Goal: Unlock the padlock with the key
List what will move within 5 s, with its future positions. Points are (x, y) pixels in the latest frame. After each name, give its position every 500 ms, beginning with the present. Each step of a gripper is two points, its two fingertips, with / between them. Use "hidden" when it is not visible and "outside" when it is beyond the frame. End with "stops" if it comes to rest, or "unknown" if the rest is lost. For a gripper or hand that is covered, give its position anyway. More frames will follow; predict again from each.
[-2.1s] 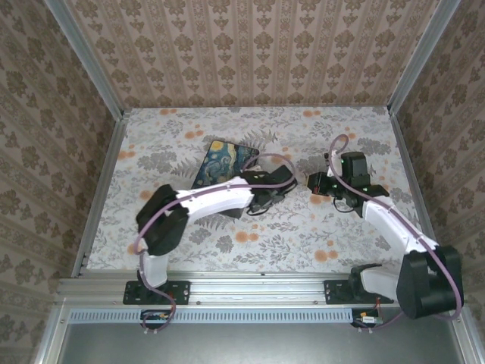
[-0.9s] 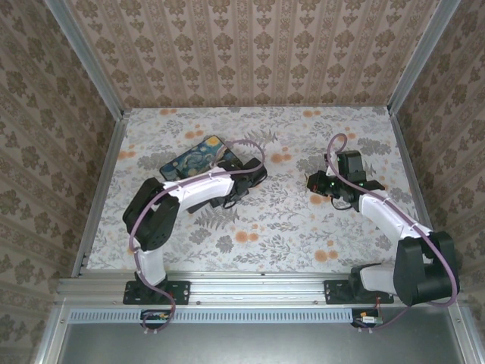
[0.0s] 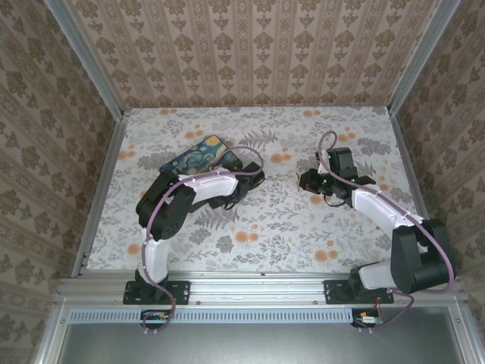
black tin box with painted lid: (203, 174) (202, 173) (202, 172) (205, 171) (209, 169) (212, 168) (216, 166) (220, 163) (219, 162) stops
small silver keys on ring: (297, 176) (293, 179) (292, 179) (278, 187) (265, 196) (257, 200) (271, 187) (282, 177) stops
robot's left gripper: (212, 199)/(227, 193) (211, 197)/(225, 190) (212, 196)/(222, 190) (215, 193)/(221, 191) (218, 195)/(223, 192) (226, 192)/(230, 188) (227, 179)/(231, 174) (235, 198)/(253, 191) (231, 189)/(248, 183) (231, 184)/(242, 178) (231, 182)/(242, 177)
robot's right gripper: (300, 181)/(300, 181) (295, 184)/(295, 184) (294, 184)/(294, 184) (288, 190)/(288, 190) (273, 202)/(273, 202) (250, 206)/(250, 206) (251, 198)/(251, 198) (287, 182)/(287, 182) (292, 180)/(292, 180) (289, 182)/(289, 182) (287, 181)/(287, 181)

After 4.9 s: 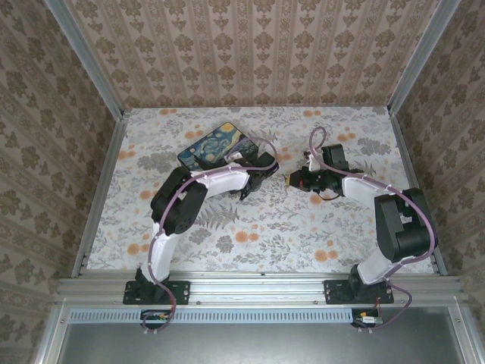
black tin box with painted lid: (218, 159) (218, 159) (218, 158) (214, 156) (206, 155) (206, 158) (212, 164) (217, 173) (219, 172) (216, 163) (216, 163)
small dark padlock: hidden hidden hidden hidden hidden hidden hidden (223, 185) (223, 177) (218, 153) (218, 150)
small silver keys on ring: (285, 177) (284, 177) (284, 176) (283, 177) (283, 178) (271, 187) (245, 197) (235, 195) (234, 190) (241, 188) (241, 182)
robot's left gripper: (231, 182)/(243, 176) (231, 181)/(242, 175) (232, 178)/(242, 172) (228, 177)/(233, 174) (214, 180)/(220, 178) (212, 181)/(218, 180) (216, 180)/(222, 177) (220, 184)/(225, 181) (226, 177)/(226, 177) (218, 154)/(223, 150) (197, 136)/(216, 137)
robot's right gripper: (287, 182)/(287, 182) (287, 180)/(287, 180) (286, 180)/(286, 180) (286, 181)/(286, 181) (285, 183)/(285, 183) (275, 189)/(275, 189) (249, 201)/(249, 201) (237, 199)/(237, 199) (237, 194)/(237, 194) (245, 193)/(245, 193) (245, 187)/(245, 187)

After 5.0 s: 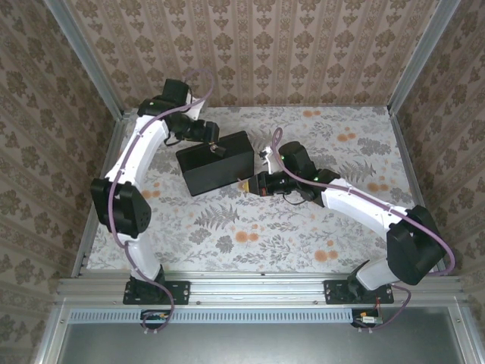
black tin box with painted lid: (216, 163) (217, 164) (235, 181) stops
small dark padlock: (218, 150) (220, 152) (240, 172) (239, 171) stops
small silver keys on ring: (241, 182) (245, 186) (255, 182) (267, 180) (266, 183) (265, 186) (262, 187) (260, 187) (257, 189) (255, 187) (254, 187)
robot's left gripper: (197, 136)/(216, 137) (210, 144)/(223, 146) (230, 159)/(241, 162) (230, 138)/(238, 152) (246, 159)/(241, 181) (247, 166)/(241, 184) (245, 169)/(239, 183) (245, 170)/(241, 180) (245, 168)/(240, 182) (244, 171)/(240, 181) (239, 164)/(233, 179)
robot's right gripper: (245, 187)/(245, 187) (248, 191)/(248, 191) (260, 186)/(260, 186) (270, 185)/(270, 185) (272, 190)/(272, 190) (271, 193)/(271, 193) (267, 192)/(267, 192) (265, 192)/(265, 192) (262, 193)/(262, 193) (259, 190)/(259, 190) (258, 190)/(258, 190)

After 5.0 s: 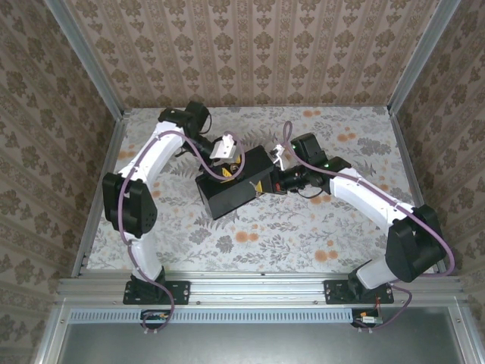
small dark padlock: (236, 169) (237, 171) (239, 173) (242, 174) stops
robot's left gripper: (239, 164)/(233, 179) (243, 168)/(237, 181) (244, 170)/(239, 181) (246, 172)/(243, 179) (247, 172)/(245, 178) (248, 170)/(243, 183) (251, 174)/(247, 184) (250, 172)/(247, 180) (244, 167)/(242, 174) (245, 167)/(243, 173) (246, 161)/(241, 176)
robot's right gripper: (258, 190)/(258, 190) (257, 190)/(257, 190) (257, 190)/(257, 190) (258, 188)/(258, 188) (260, 185)/(260, 185) (263, 183)/(263, 183) (265, 182)/(265, 182) (263, 183)/(263, 183) (257, 179)/(257, 179) (254, 179)/(254, 179) (263, 176)/(263, 176)

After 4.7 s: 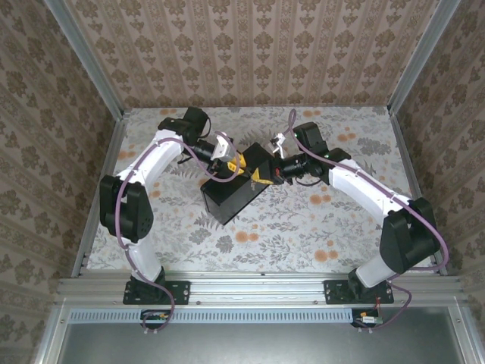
black tin box with painted lid: (236, 183) (236, 183) (238, 184) (238, 185) (237, 186) (237, 188) (237, 188) (236, 189) (238, 190) (241, 190) (243, 190)
small dark padlock: (246, 171) (243, 170) (246, 170) (248, 172) (249, 175) (249, 177) (248, 177) (247, 178) (248, 180) (250, 180) (253, 178)
small silver keys on ring: (251, 180) (260, 178) (262, 180) (261, 181) (259, 183) (258, 185) (256, 184) (254, 183) (254, 183) (257, 182) (260, 181)
robot's left gripper: (245, 167)/(243, 172) (250, 160)/(244, 175) (252, 171)/(248, 179) (251, 171)/(248, 178) (250, 174)/(247, 180) (250, 174)/(247, 181) (249, 175)/(247, 181) (248, 175)/(245, 182) (249, 177)/(247, 184) stops
robot's right gripper: (254, 178)/(254, 178) (264, 175)/(264, 175) (265, 178)/(265, 178) (265, 181)/(265, 181) (263, 183)/(263, 183) (261, 185)/(261, 185) (259, 185)/(259, 185) (257, 185)/(257, 185) (259, 184)/(259, 184) (255, 181)/(255, 181) (261, 170)/(263, 175)

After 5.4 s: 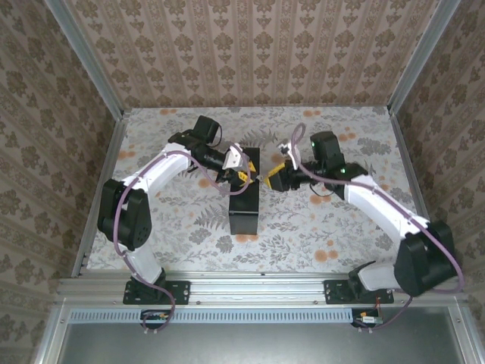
robot's right gripper: (265, 179)/(270, 174) (261, 179)/(266, 169) (260, 182)/(262, 175) (259, 180)/(263, 169) (258, 180)/(261, 172) (257, 180)/(261, 169) (272, 180)/(276, 169) (265, 175)/(268, 168) (260, 176)/(263, 169) (262, 177)/(264, 169) (259, 181)/(261, 173)

